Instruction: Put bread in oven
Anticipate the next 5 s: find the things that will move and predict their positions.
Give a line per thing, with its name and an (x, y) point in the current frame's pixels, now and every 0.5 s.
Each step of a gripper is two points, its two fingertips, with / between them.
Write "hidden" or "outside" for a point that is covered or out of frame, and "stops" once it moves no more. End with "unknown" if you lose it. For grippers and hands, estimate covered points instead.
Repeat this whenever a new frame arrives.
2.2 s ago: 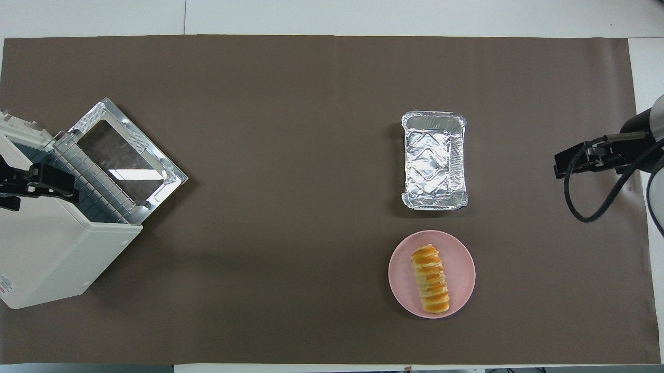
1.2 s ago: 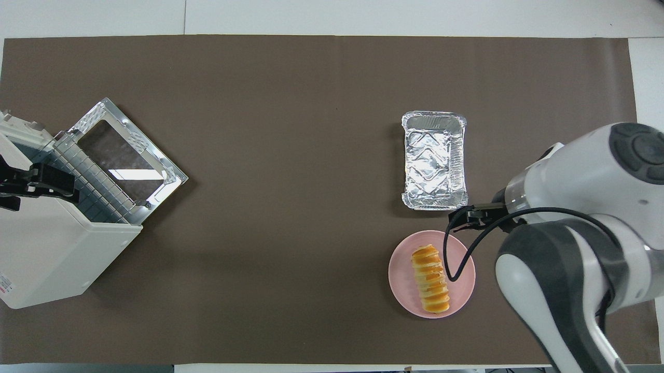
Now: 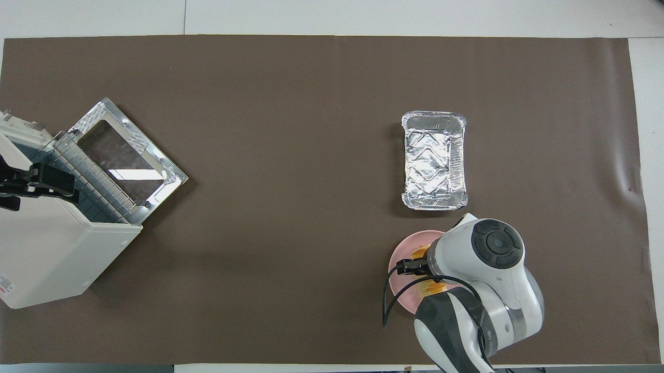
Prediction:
golden ridged bread roll: (431, 279) (427, 278) (459, 238) (459, 169) (440, 155) (432, 166) (427, 165) (424, 165) (424, 165) (426, 165) (417, 149)
aluminium foil tray: (435, 161) (435, 161) (435, 161) (435, 161) (435, 161) (435, 161) (433, 162) (433, 163) (433, 163) (436, 163) (424, 148)
robot's right gripper: (438, 269)/(409, 270) (426, 269)/(420, 269) (454, 235)/(451, 235) (460, 151)/(457, 151) (441, 148)/(438, 148) (434, 153)/(432, 153) (438, 154)/(423, 150) (486, 145)/(449, 141) (484, 166)/(451, 161) (467, 172)/(457, 170) (457, 160)/(456, 159)

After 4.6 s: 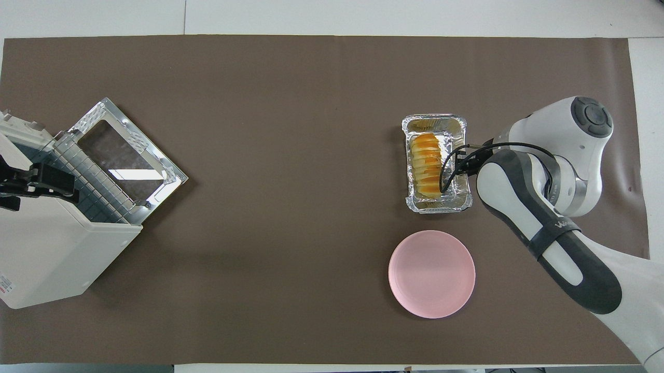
golden ridged bread roll: (426, 165) (414, 145) (347, 146) (286, 150) (279, 159) (279, 159) (279, 159) (279, 159) (279, 159) hidden hidden
aluminium foil tray: (437, 164) (420, 144) (351, 145) (287, 148) (281, 156) stops
robot's left gripper: (72, 196)/(16, 204) (72, 196)/(16, 204) (72, 196)/(16, 204) (72, 196)/(16, 204) (72, 196)/(16, 204) (72, 196)/(16, 204) (87, 184)/(30, 189) (213, 150)/(162, 152) (328, 148)/(288, 148) (334, 160)/(298, 159) (328, 171)/(301, 170)
robot's right gripper: (465, 171)/(459, 171) (450, 153)/(449, 153) (354, 148)/(354, 148) (316, 158)/(316, 158) (311, 167)/(308, 166) (336, 155)/(303, 153) (443, 129)/(398, 136) (543, 153)/(493, 161) (595, 156)/(541, 159) (617, 156)/(562, 158) (622, 159)/(567, 160)

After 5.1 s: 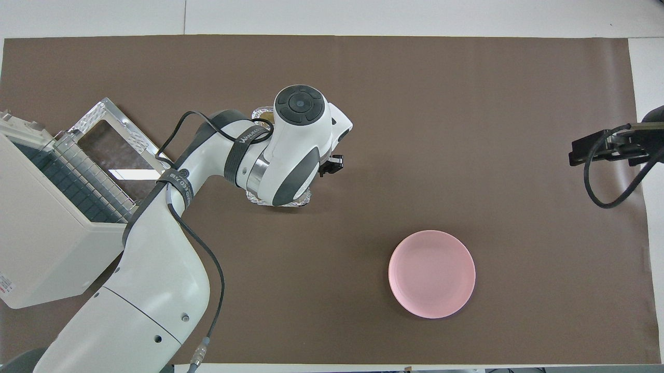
golden ridged bread roll: hidden (278, 157) (227, 136) (118, 141) (86, 156) (76, 183) (71, 193) stops
aluminium foil tray: (281, 156) (277, 155) (223, 135) (111, 140) (80, 156) (71, 180) (66, 185) stops
robot's left gripper: (322, 170)/(303, 170) (290, 146)/(289, 147) (195, 121)/(195, 122) (145, 122)/(145, 122) (113, 142)/(112, 142) (104, 167)/(103, 167) (94, 183)/(94, 183) (100, 182)/(93, 185) (112, 161)/(68, 177) (99, 128)/(46, 136) (68, 153)/(9, 158)

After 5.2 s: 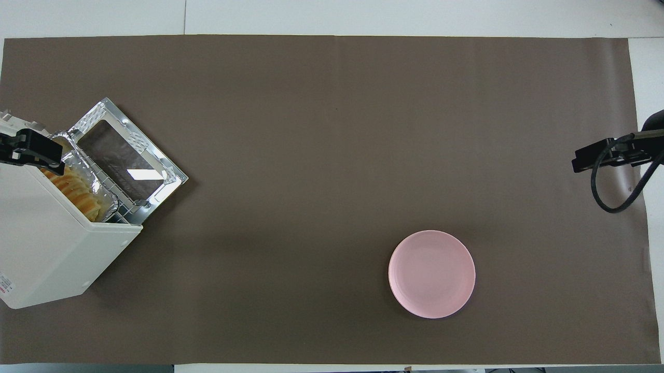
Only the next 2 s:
robot's left gripper: (56, 169)/outside (48, 200)/outside (48, 192)/outside (57, 187)/outside (62, 183)/(2, 187)

